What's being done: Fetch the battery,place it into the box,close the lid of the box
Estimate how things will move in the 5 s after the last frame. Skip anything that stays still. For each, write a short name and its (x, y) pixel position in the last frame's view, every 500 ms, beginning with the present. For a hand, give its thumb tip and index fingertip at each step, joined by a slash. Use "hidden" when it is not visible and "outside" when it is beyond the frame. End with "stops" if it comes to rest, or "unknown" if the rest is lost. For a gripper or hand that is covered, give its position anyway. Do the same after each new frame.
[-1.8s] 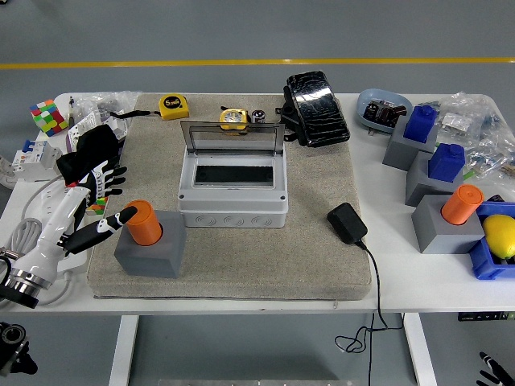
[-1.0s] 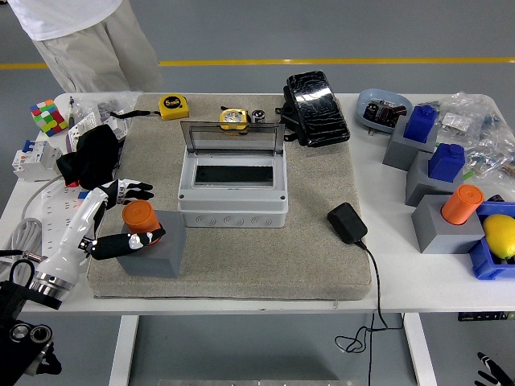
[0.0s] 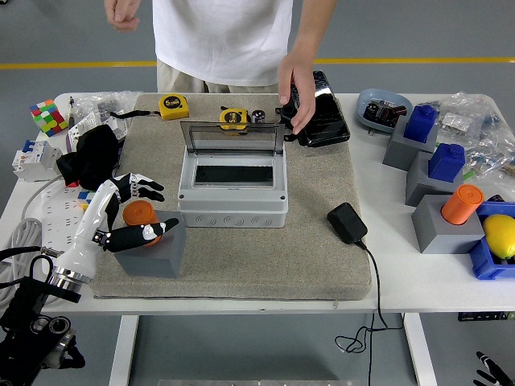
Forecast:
orange cylindrical battery: (143, 223) (143, 223) (143, 223) (140, 225) (140, 222) (164, 196) (200, 169) (223, 164) (236, 166) (243, 166) (244, 177)
left robot hand: (178, 220)/(164, 199) (184, 224)/(170, 201) (184, 225)/(170, 204) (186, 225)/(166, 210) (189, 218)/(163, 211) (214, 202)/(190, 186) (242, 185)/(228, 164) (257, 185)/(251, 164) (264, 188)/(264, 166) (268, 185)/(268, 160) (279, 185)/(273, 154)
human hand on the left: (119, 20)/(133, 26) (147, 31)/(152, 32) (153, 39)/(156, 42) (154, 40)/(155, 44) (154, 41)/(155, 45) stops
human hand on the right: (283, 102)/(293, 125) (273, 138)/(290, 171) (270, 146)/(289, 179) stops

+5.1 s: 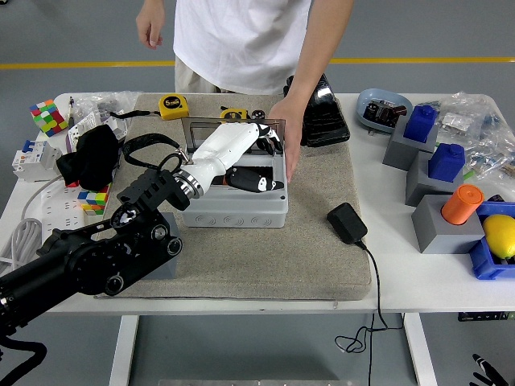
tinted transparent box lid: (233, 135) (233, 138) (233, 138) (233, 142) (234, 168) stops
left robot hand: (283, 185)/(274, 153) (288, 158)/(274, 122) (265, 138)/(242, 109) (258, 147)/(238, 128) (243, 177)/(228, 159) (204, 145)/(195, 132) (147, 118)/(141, 116) (126, 113)/(118, 115) (119, 109)/(112, 113) stops
human hand on the right: (270, 146)/(289, 179) (270, 146)/(289, 179) (270, 146)/(289, 179) (270, 146)/(289, 179) (267, 139)/(286, 170) (252, 109)/(270, 121) outside outside outside outside outside

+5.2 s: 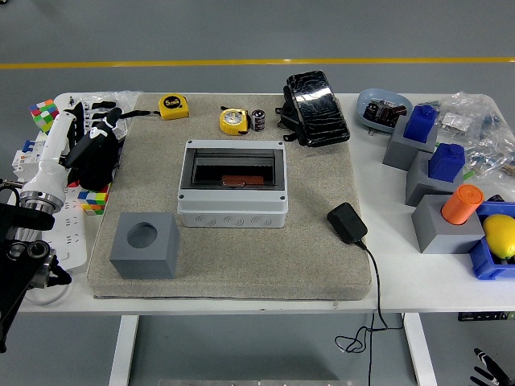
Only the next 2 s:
robot's right hand: (481, 374) (492, 371) (486, 368) stops

